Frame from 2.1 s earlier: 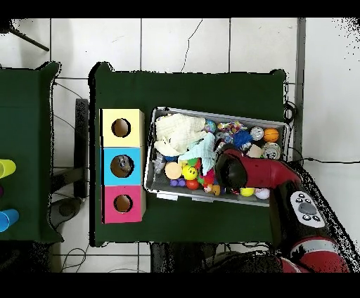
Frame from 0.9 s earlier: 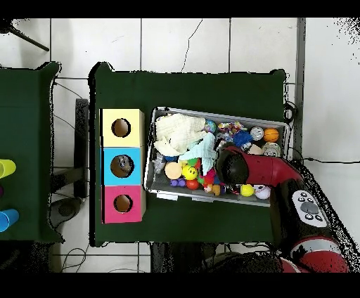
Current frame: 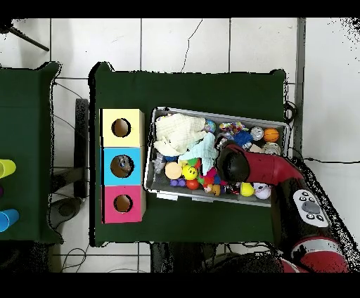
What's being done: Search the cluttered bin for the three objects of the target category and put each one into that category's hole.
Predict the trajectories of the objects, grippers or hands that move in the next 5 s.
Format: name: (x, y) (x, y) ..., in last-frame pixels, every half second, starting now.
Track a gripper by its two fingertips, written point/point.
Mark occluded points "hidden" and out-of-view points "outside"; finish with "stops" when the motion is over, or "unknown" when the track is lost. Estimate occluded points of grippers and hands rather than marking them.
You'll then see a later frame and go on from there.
gripper: (230, 140)/(230, 140) (233, 141)/(233, 141) (237, 136)/(237, 136) (231, 133)/(231, 133) (213, 135)/(213, 135) (184, 139)/(184, 139) (162, 150)/(162, 150) (161, 156)/(161, 156) (157, 162)/(157, 162) (151, 158)/(151, 158) (149, 146)/(149, 146)

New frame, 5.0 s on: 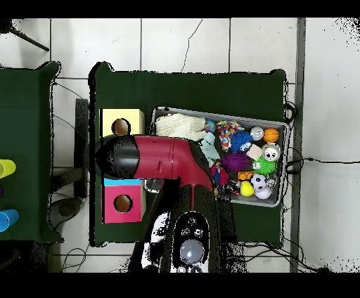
gripper: (149, 146)/(149, 146) (137, 141)/(137, 141) (135, 143)/(135, 143) (170, 139)/(170, 139) (193, 132)/(194, 134) (190, 122)/(199, 130) (187, 110)/(196, 118) (189, 90)/(198, 98) (185, 92)/(194, 99) (180, 93)/(189, 101) (180, 103)/(190, 110)

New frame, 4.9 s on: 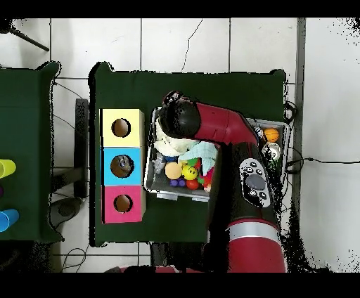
gripper: (180, 98)/(189, 105) (183, 108)/(193, 115) (191, 118)/(200, 125) (190, 122)/(199, 130) (185, 122)/(194, 129) (181, 121)/(191, 128) (175, 119)/(184, 126) (171, 117)/(181, 124) (172, 122)/(181, 128) stops

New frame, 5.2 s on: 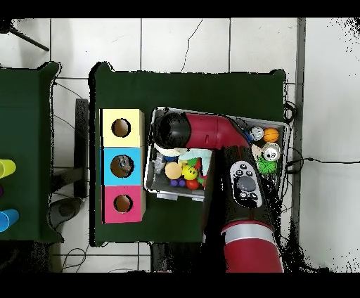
gripper: (174, 120)/(184, 126) (176, 116)/(186, 122) (180, 116)/(190, 122) (181, 116)/(191, 123) (176, 118)/(186, 125) (183, 119)/(192, 126) (193, 127)/(202, 133) (189, 124)/(198, 130) (186, 120)/(195, 126) stops

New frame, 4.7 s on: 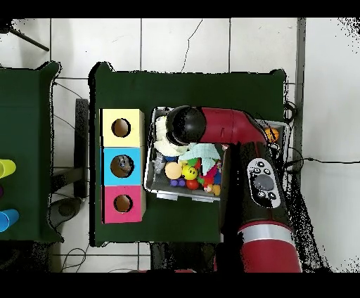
gripper: (186, 119)/(196, 125) (184, 122)/(194, 129) (180, 122)/(189, 128) (179, 118)/(188, 124) (175, 119)/(185, 124) (174, 118)/(183, 124) (174, 118)/(184, 124) (179, 121)/(179, 121) (179, 121)/(179, 121) (178, 127)/(178, 127) (175, 127)/(175, 127)

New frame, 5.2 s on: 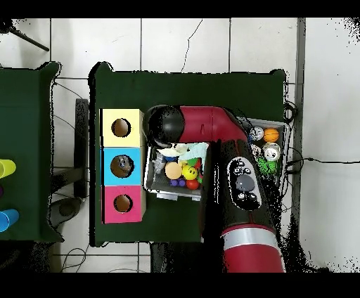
gripper: (174, 127)/(174, 127) (170, 129)/(170, 129) (170, 127)/(170, 127) (170, 121)/(170, 121) (162, 107)/(174, 114) (170, 113)/(181, 120) (175, 121)/(185, 129) (167, 122)/(175, 131) (170, 119)/(178, 128) (173, 118)/(182, 127) (174, 120)/(182, 129)

